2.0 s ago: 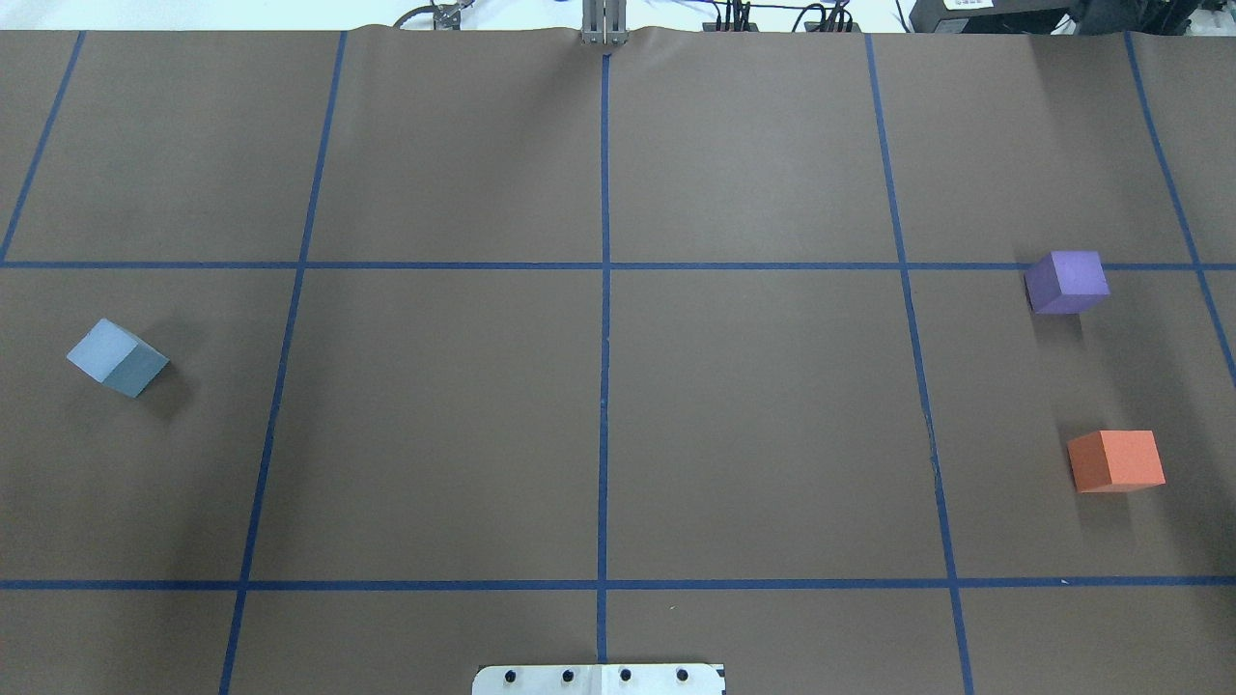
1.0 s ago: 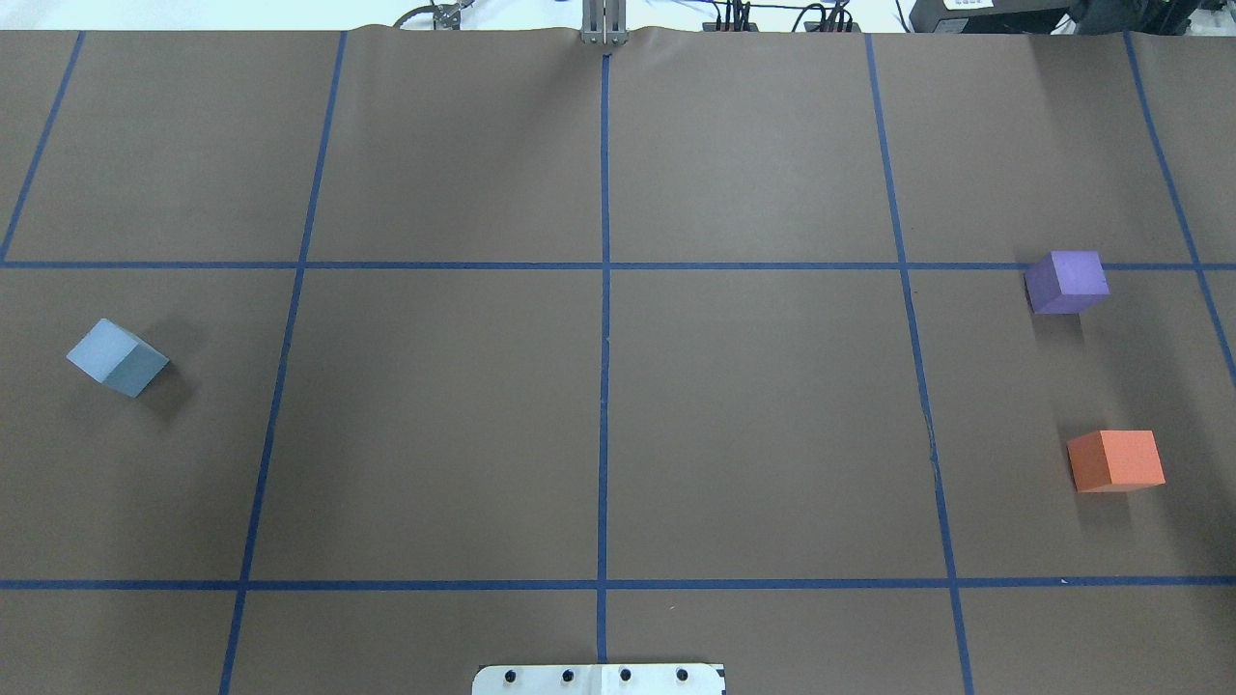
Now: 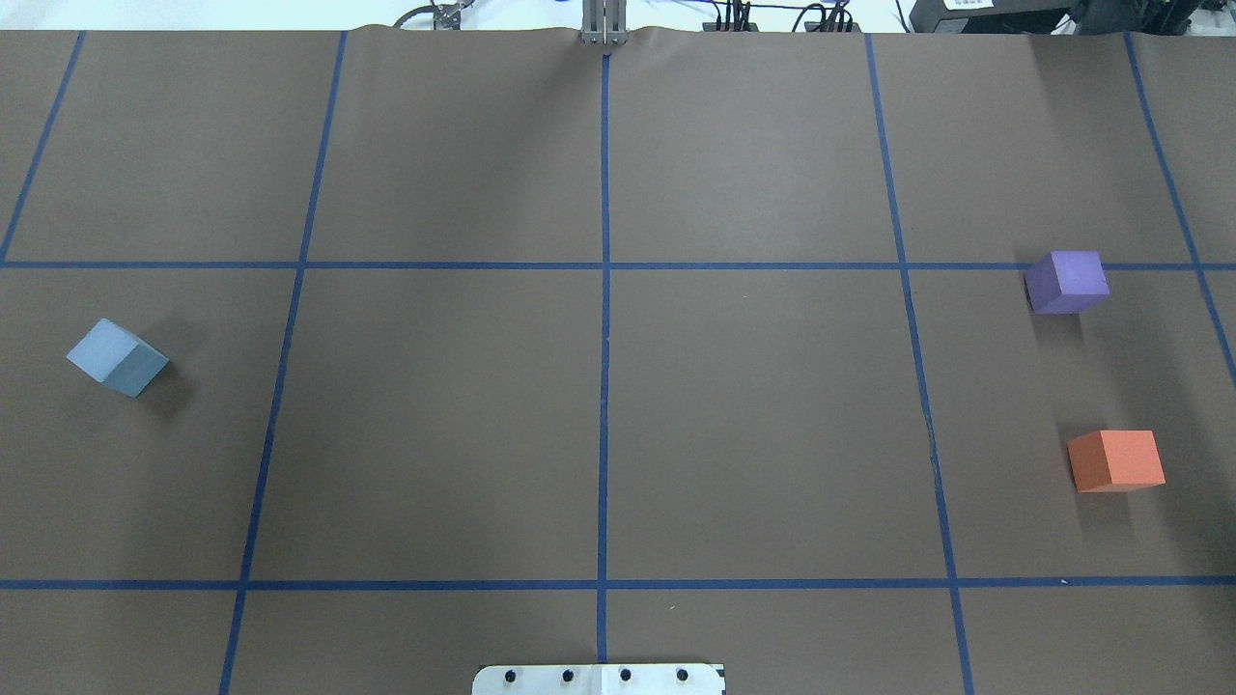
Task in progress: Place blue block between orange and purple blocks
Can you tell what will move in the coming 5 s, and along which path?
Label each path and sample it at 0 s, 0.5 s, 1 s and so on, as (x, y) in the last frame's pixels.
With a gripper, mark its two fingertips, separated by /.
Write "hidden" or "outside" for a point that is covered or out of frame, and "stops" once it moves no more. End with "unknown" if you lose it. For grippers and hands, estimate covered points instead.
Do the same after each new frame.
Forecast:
light blue block: (118, 357) (118, 357) (118, 357) (117, 359) (112, 367) (112, 367) (113, 367) (116, 361) (166, 349) (329, 343) (492, 336)
robot's left gripper: outside (14, 276)/(77, 311) (55, 311)/(113, 347) (80, 320)/(134, 351) (97, 329)/(147, 358) (90, 330)/(142, 360) (90, 336)/(141, 366) (99, 352)/(135, 373) (123, 325)/(164, 338) (310, 306)/(359, 305) (502, 333)/(550, 327)

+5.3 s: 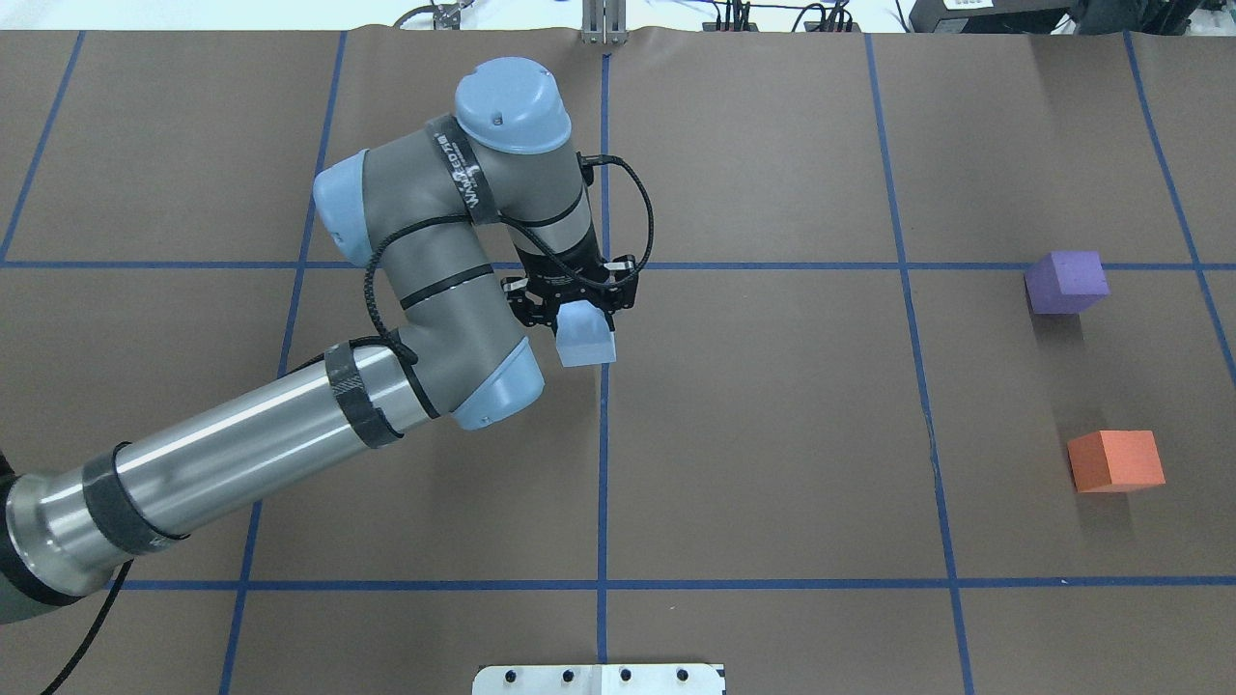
light blue block: (585, 332) (598, 341) (610, 349) (610, 349) (610, 349) (610, 349) (610, 349) (610, 349) (610, 349) (610, 338) (641, 321)
robot's left gripper: (561, 330)/(606, 322) (589, 341)/(633, 336) (580, 344)/(637, 340) (558, 293)/(631, 283) (428, 232)/(502, 223) (259, 228)/(331, 225) (142, 221)/(214, 225) (125, 218)/(197, 222) stops
robot's right gripper: outside outside (1139, 64)/outside (995, 80)/(1104, 101) (782, 173)/(891, 187) (619, 260)/(715, 268) (573, 307)/(655, 308) (579, 332)/(652, 326) (582, 352)/(652, 343) (593, 351)/(638, 346) (598, 322)/(645, 319)

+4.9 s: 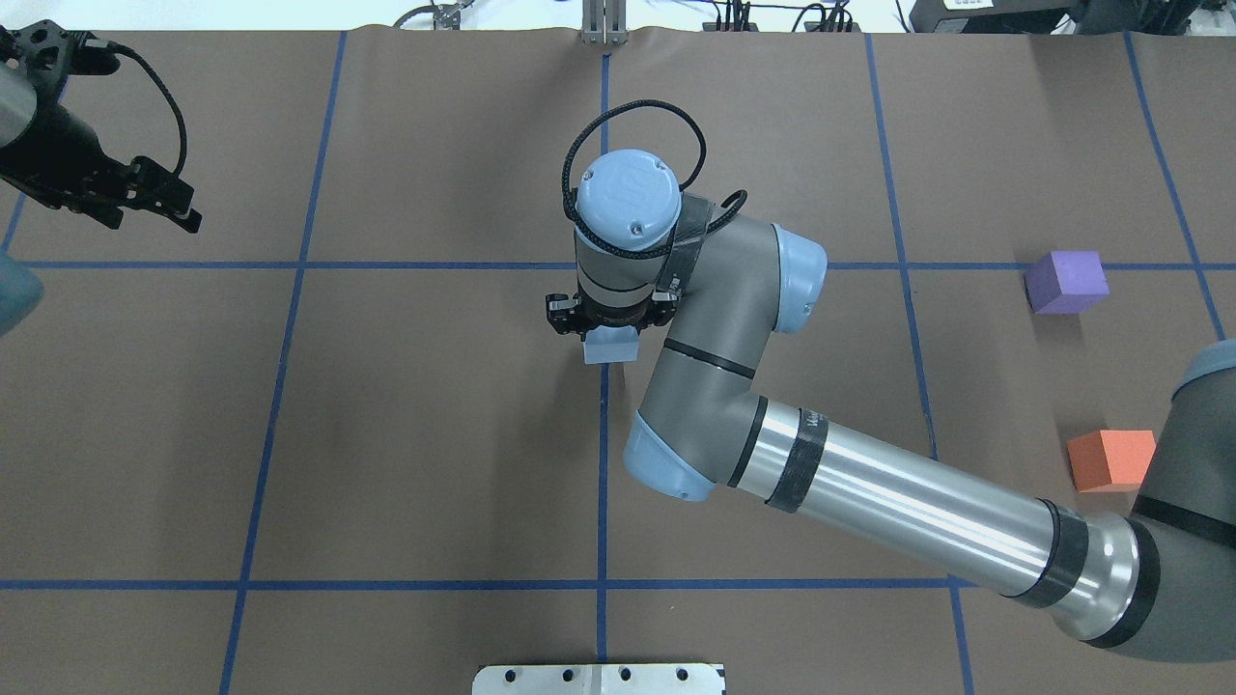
light blue block: (610, 330) (719, 300) (885, 299) (1062, 303) (1135, 320) (1130, 346) (1101, 357) (1084, 355) stops
robot's left gripper: (122, 220)/(195, 225) (124, 223)/(197, 227) (119, 225)/(192, 230) (118, 229)/(192, 233) (119, 231)/(192, 235) (117, 232)/(191, 236) (113, 230)/(188, 234) (114, 230)/(189, 235) (116, 229)/(190, 234) (117, 228)/(191, 232) (86, 220)/(160, 230)
robot's right gripper: (589, 332)/(635, 328) (681, 298)/(731, 296) (850, 269)/(903, 267) (1042, 286)/(1096, 283) (1130, 315)/(1180, 313) (1110, 343)/(1157, 339) (1074, 355)/(1119, 350) (1062, 353)/(1107, 348) (1054, 353)/(1118, 345) (1047, 335)/(1118, 326) (1172, 269)/outside

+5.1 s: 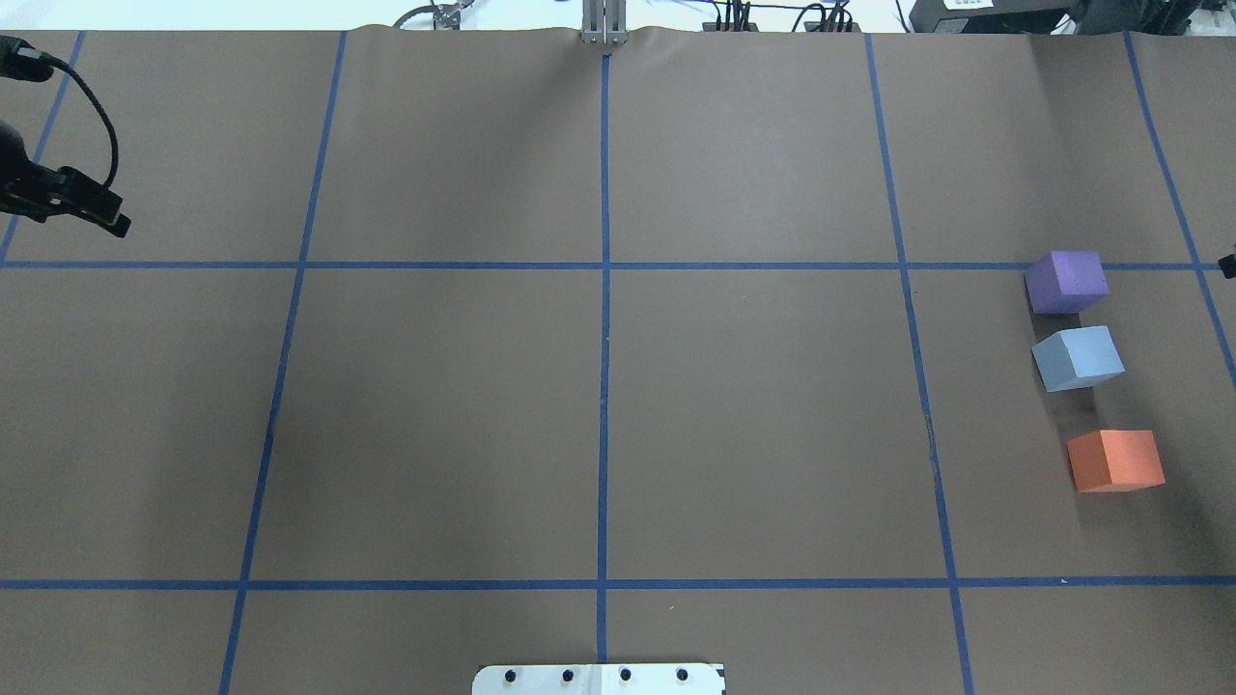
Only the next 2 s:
robot's left gripper: (43, 215)/(117, 229) outside outside outside outside
robot's right gripper: (1234, 267)/outside outside outside stops

